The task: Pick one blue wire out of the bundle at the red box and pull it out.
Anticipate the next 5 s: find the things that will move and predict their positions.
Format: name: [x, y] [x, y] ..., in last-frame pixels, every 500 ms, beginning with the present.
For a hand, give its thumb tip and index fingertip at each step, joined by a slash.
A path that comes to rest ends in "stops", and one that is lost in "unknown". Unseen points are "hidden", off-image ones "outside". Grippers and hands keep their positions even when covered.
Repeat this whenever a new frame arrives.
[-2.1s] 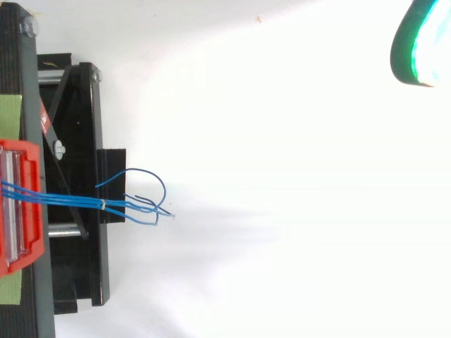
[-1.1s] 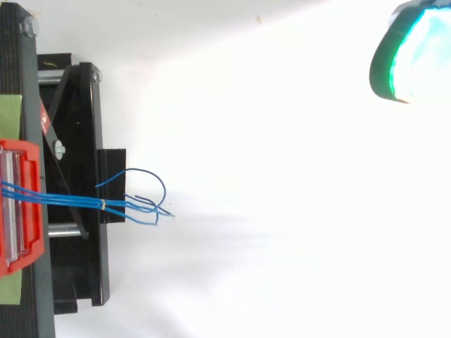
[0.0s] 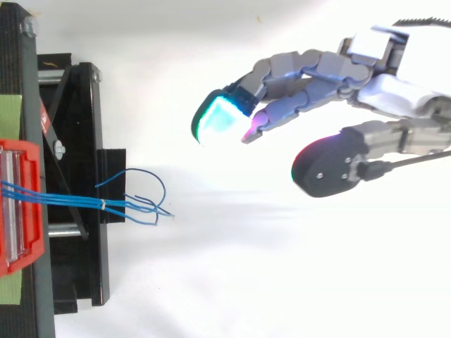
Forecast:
blue wire bundle: [92, 201] [92, 201] [92, 201] [92, 201] [93, 200] [98, 200] [104, 206] stops
single blue wire: [90, 201] [90, 201] [90, 201] [90, 201] [91, 201] [97, 202] [102, 208] [102, 210] [101, 209] [102, 208] [105, 207]
five-fingered robot hand: [291, 176]/[210, 146] [208, 196]/[153, 167] [154, 223]/[108, 192] [125, 258]/[87, 228] [121, 249]/[88, 223] [112, 234]/[96, 221] [111, 231]/[100, 227] [110, 229]/[102, 229] [106, 231]/[98, 227] [105, 236]/[96, 225] [109, 244]/[100, 226]

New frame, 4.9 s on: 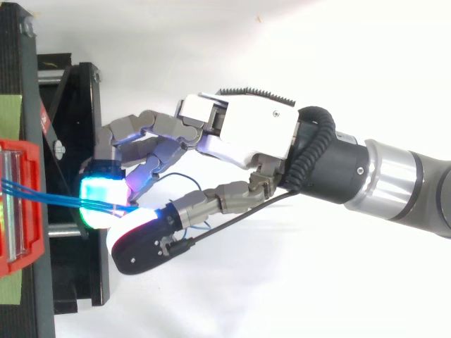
blue wire bundle: [106, 207] [107, 206] [107, 207] [105, 206] [108, 199] [109, 200] [112, 200] stops
single blue wire: [105, 208] [106, 206] [106, 208] [104, 206] [107, 200] [108, 201] [111, 202] stops
five-fingered robot hand: [110, 247]/[99, 225] [105, 232]/[105, 227] [106, 236]/[107, 228] [119, 246]/[103, 221] [115, 223]/[113, 218] [112, 224]/[112, 217] [114, 225]/[114, 216] [121, 230]/[117, 214] [126, 240]/[114, 213] [117, 222]/[118, 215] [119, 226]/[119, 214]

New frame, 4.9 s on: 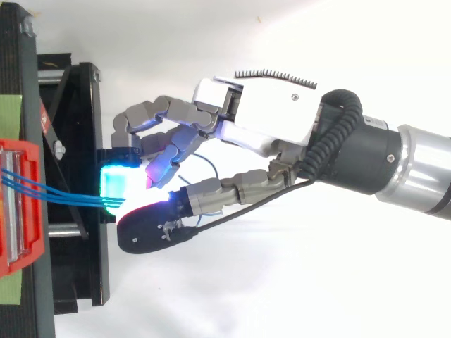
blue wire bundle: [114, 201] [113, 204] [114, 204] [115, 207] [118, 214] [118, 214] [121, 216] [125, 217] stops
single blue wire: [113, 203] [112, 204] [113, 204] [114, 207] [118, 214] [118, 215] [120, 217] [124, 218] stops
five-fingered robot hand: [117, 223]/[120, 215] [128, 239]/[118, 211] [123, 234]/[119, 213] [116, 229]/[121, 219] [113, 244]/[116, 225] [124, 254]/[121, 224] [129, 258]/[126, 225] [125, 252]/[128, 226] stops

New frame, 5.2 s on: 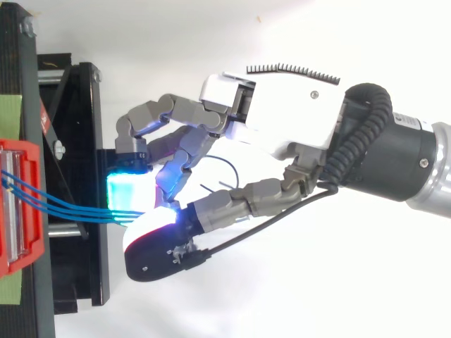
single blue wire: [125, 218] [125, 215] [125, 213] [125, 212] [125, 212] [125, 209] [121, 207] [120, 210] [120, 212] stops
five-fingered robot hand: [125, 250]/[128, 223] [121, 246]/[128, 224] [118, 239]/[129, 223] [118, 238]/[129, 222] [117, 237]/[130, 221] [118, 234]/[131, 219] [119, 232]/[129, 217] [121, 238]/[126, 217] [120, 239]/[125, 219] [122, 244]/[123, 221] [126, 249]/[123, 220]

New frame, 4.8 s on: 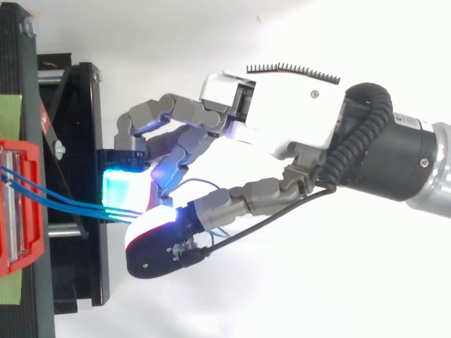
five-fingered robot hand: [126, 248]/[123, 220] [127, 250]/[124, 220] [127, 253]/[126, 220] [125, 250]/[127, 221] [121, 242]/[129, 220] [120, 238]/[132, 219] [122, 241]/[131, 218] [128, 250]/[131, 218] [113, 223]/[131, 217] [118, 234]/[132, 217] [119, 240]/[131, 220]

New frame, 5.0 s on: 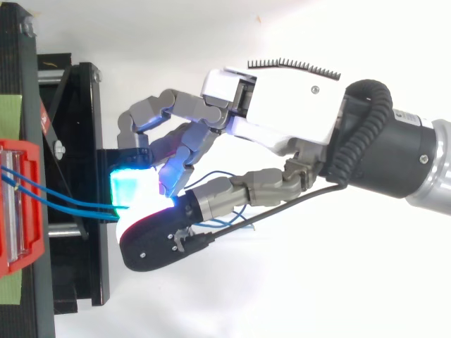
blue wire bundle: [127, 215] [125, 218] [124, 219] [117, 226] [84, 188] [83, 197] [86, 196] [87, 196] [87, 196] [88, 197] [89, 201]
five-fingered robot hand: [119, 240]/[131, 220] [117, 242]/[128, 226] [117, 243]/[126, 227] [112, 251]/[118, 234] stops

